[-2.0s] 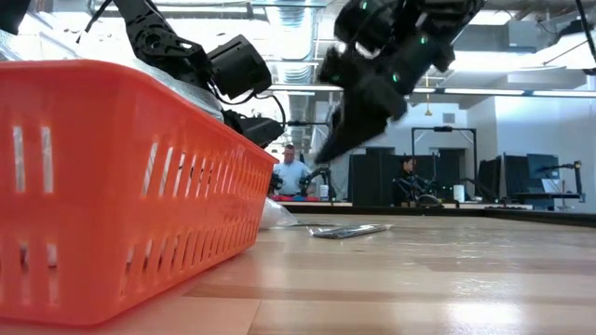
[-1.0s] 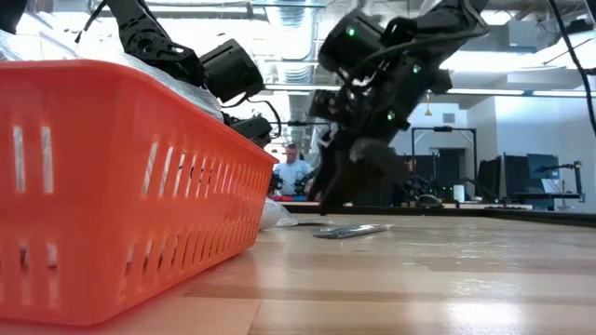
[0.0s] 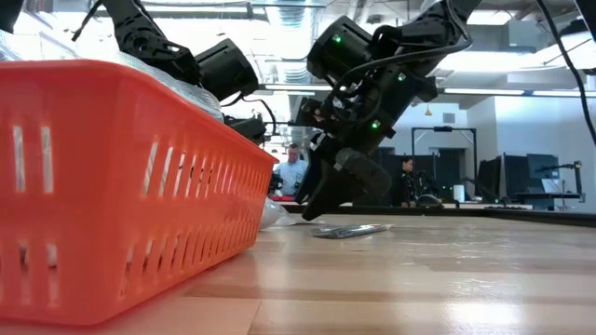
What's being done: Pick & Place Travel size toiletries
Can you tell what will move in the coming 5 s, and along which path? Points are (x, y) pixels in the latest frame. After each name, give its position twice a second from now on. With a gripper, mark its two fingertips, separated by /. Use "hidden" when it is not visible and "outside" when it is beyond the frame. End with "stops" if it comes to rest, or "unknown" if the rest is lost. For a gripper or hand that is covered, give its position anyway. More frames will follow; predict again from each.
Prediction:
robot's left gripper: (253, 216)/(253, 216) (258, 214)/(258, 214) (258, 217)/(258, 217) (264, 212)/(264, 212) (264, 211)/(265, 211) (266, 214)/(266, 214) (263, 216)/(263, 216) (260, 224)/(260, 224) (259, 225)/(259, 225) (260, 224)/(260, 224) (265, 212)/(265, 212)
robot's right gripper: (305, 217)/(299, 203) (305, 216)/(299, 202) (303, 215)/(298, 200) (304, 215)/(298, 200) (304, 215)/(298, 200) (304, 215)/(298, 201) (304, 215)/(298, 201) (306, 216)/(299, 201) (317, 239)/(307, 220) (294, 215)/(290, 196) (303, 220)/(298, 202)

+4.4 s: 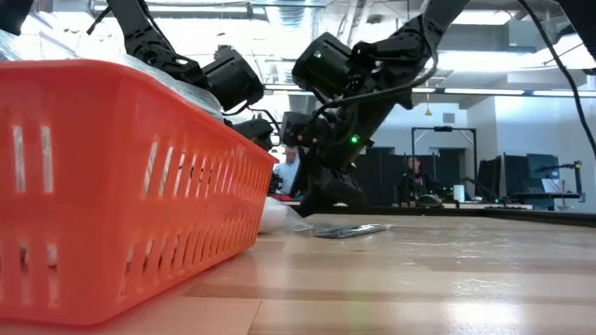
robot's left gripper: (260, 224)/(260, 224) (261, 218)/(261, 218) (270, 209)/(270, 209) (267, 226)/(267, 226) (265, 228)/(265, 228) (250, 237)/(250, 237) (266, 213)/(266, 213) (283, 217)/(283, 217) (284, 208)/(284, 208) (271, 220)/(271, 220) (267, 223)/(267, 222)
robot's right gripper: (297, 217)/(292, 198) (300, 219)/(294, 200) (303, 220)/(300, 202) (300, 208)/(309, 213) (272, 186)/(289, 204) (278, 184)/(307, 208) (282, 186)/(311, 210) (282, 187)/(311, 209) (282, 187)/(311, 209) (282, 187)/(311, 210) (271, 196)/(301, 220)

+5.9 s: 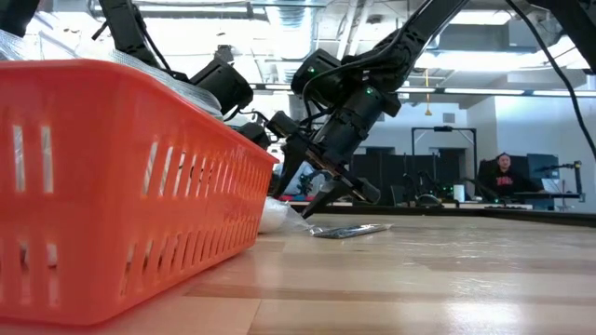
small dark item in clear wrapper: (293, 222) (292, 219) (292, 217) (284, 191) (275, 159) (266, 127) (247, 40) (246, 41) (245, 47) (250, 53) (246, 50)
robot's left gripper: (272, 219)/(272, 219) (276, 215)/(276, 215) (277, 214)/(277, 214) (277, 213)/(277, 213) (264, 165)/(264, 165) (228, 111)/(229, 109) (237, 61)/(236, 42) (238, 61)/(237, 36) (240, 72)/(240, 50) (255, 62)/(254, 41) (254, 46)/(254, 45)
robot's right gripper: (276, 200)/(300, 218) (281, 205)/(291, 213) (281, 204)/(291, 212) (290, 211)/(291, 211) (294, 209)/(294, 209) (273, 125)/(273, 125) (257, 44)/(257, 44) (256, 43)/(256, 43) (255, 50)/(255, 50) (258, 54)/(258, 54) (257, 50)/(258, 55)

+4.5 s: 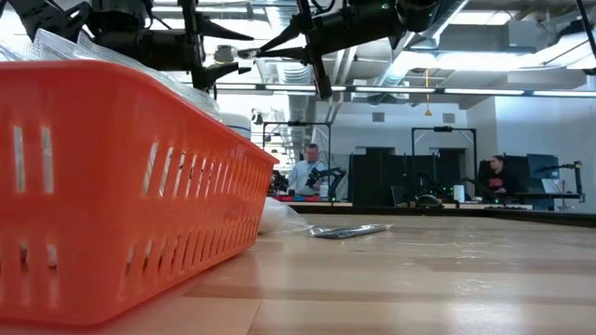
small dark item in clear wrapper: (250, 53) (246, 50) (237, 18) (232, 0) (235, 5) (237, 7) (237, 6) (237, 8) (236, 7) (235, 6) hidden
robot's left gripper: (255, 62)/(254, 41) (254, 46)/(254, 45) (247, 25)/(247, 24) outside (240, 4)/(240, 4) (242, 8)/(242, 7) (241, 7)/(241, 6) (243, 10)/(243, 9) (243, 9)/(243, 8) (242, 8)/(241, 4) (239, 10)/outside
robot's right gripper: (258, 54)/(258, 54) (257, 50)/(258, 55) (252, 30)/(260, 64) outside/(252, 27) outside/(248, 24) outside/(248, 26) outside/(249, 29) outside/(230, 31) outside/(229, 20) (227, 11)/(228, 13) (275, 5)/(275, 6)

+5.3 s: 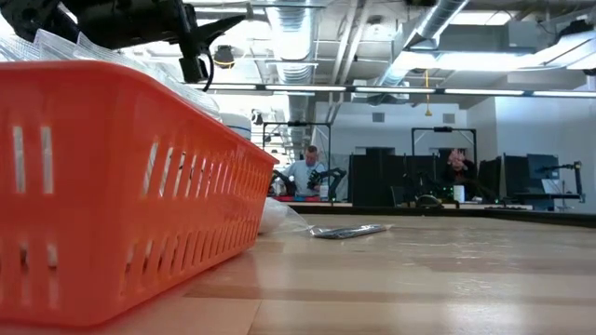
robot's left gripper: (245, 15)/outside (235, 10)/outside outside outside outside outside outside outside outside outside (312, 17)/outside
robot's right gripper: outside outside outside outside outside outside outside outside outside outside (426, 37)/(436, 65)

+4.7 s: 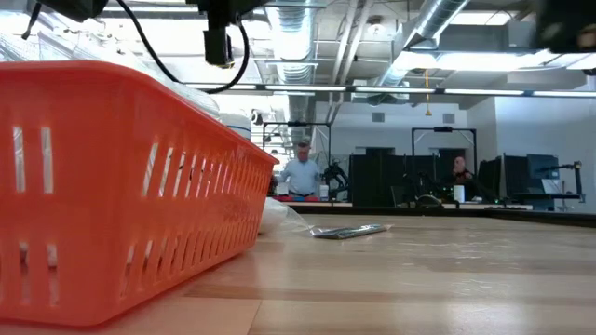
robot's left gripper: outside (315, 28)/(315, 6) (300, 62)/(300, 49) (241, 115)/(243, 110) (256, 160)/(258, 160) (244, 176)/(252, 179) (260, 152)/(265, 145) (248, 143)/(253, 128) (243, 147)/(247, 136) (217, 184)/(221, 174) (222, 213)/(226, 206)
robot's right gripper: (528, 11)/(534, 53) (381, 48)/(391, 72) (343, 72)/(355, 90) (339, 80)/(349, 97) (338, 84)/(347, 99) (347, 88)/(353, 104) (345, 93)/(350, 107) (344, 92)/(350, 106) (346, 88)/(350, 103) stops

